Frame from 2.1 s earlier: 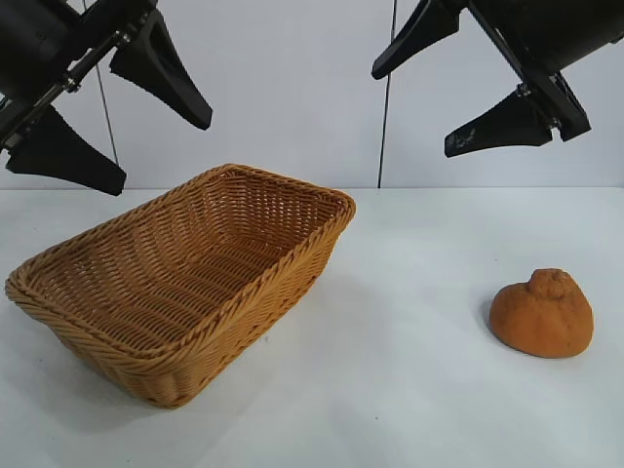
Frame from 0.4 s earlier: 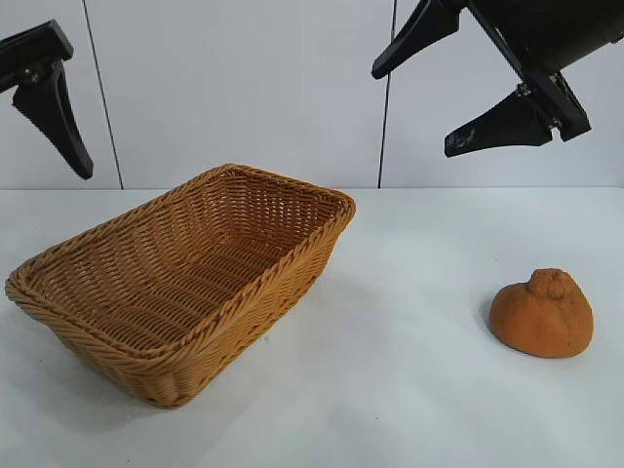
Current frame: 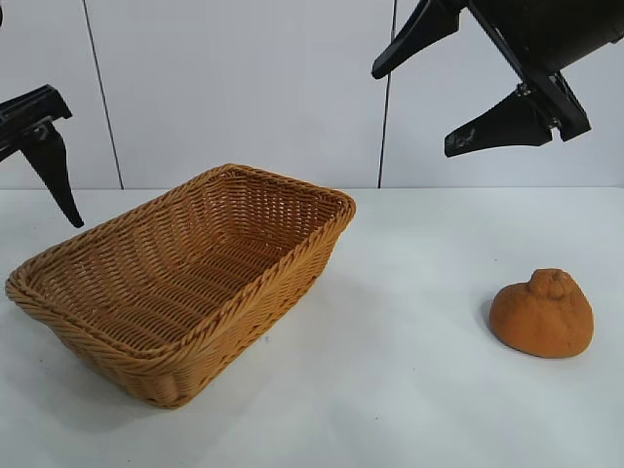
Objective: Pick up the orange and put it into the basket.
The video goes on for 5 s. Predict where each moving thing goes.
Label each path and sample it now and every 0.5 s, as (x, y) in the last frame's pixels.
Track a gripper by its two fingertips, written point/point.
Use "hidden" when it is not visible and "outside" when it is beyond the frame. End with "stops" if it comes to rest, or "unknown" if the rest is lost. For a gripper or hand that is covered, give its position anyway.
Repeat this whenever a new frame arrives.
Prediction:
woven wicker basket: (180, 282) (180, 282) (180, 282) (212, 273) (233, 251) (260, 283) (270, 301) stops
left gripper: (80, 226)/(0, 294) (117, 286)/(9, 366) (109, 334)/(20, 404) (99, 307)/(64, 337) (105, 254)/(67, 250) (136, 278)/(94, 265) (170, 288)/(93, 292) (147, 194)/(59, 206) outside outside outside

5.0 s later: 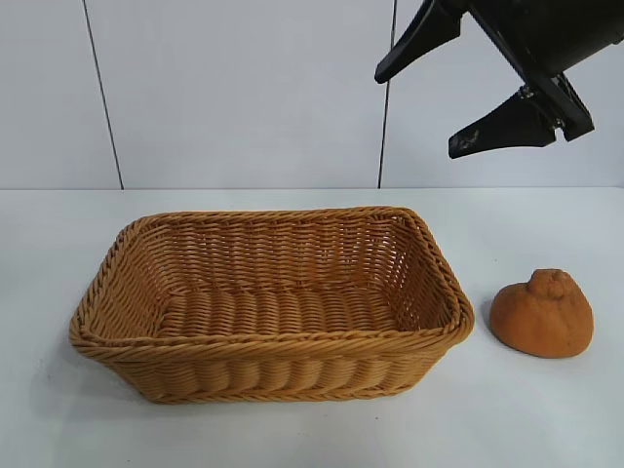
plush orange: (541, 315) (541, 315) (541, 315) (541, 315) (542, 317) (541, 228) (481, 71) (406, 148) (331, 225) (259, 299) (259, 299)
right gripper: (377, 79)/(450, 151) (387, 62)/(463, 127) (446, 135)/(534, 178) (504, 207)/(601, 229) (503, 297)/(576, 306) (532, 213)/(581, 188) (472, 52)/(528, 33) (390, 125)/(455, 114) (309, 198)/(382, 195) (232, 262)/(315, 267) (296, 125)/(395, 120)

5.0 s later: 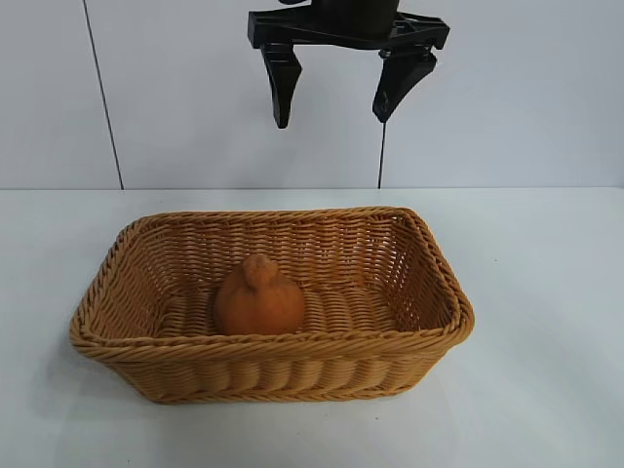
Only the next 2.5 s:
right gripper: (282, 127)/(381, 121) (459, 107)/(555, 110) (516, 118)/(615, 134) (606, 211)/(622, 221) outside outside

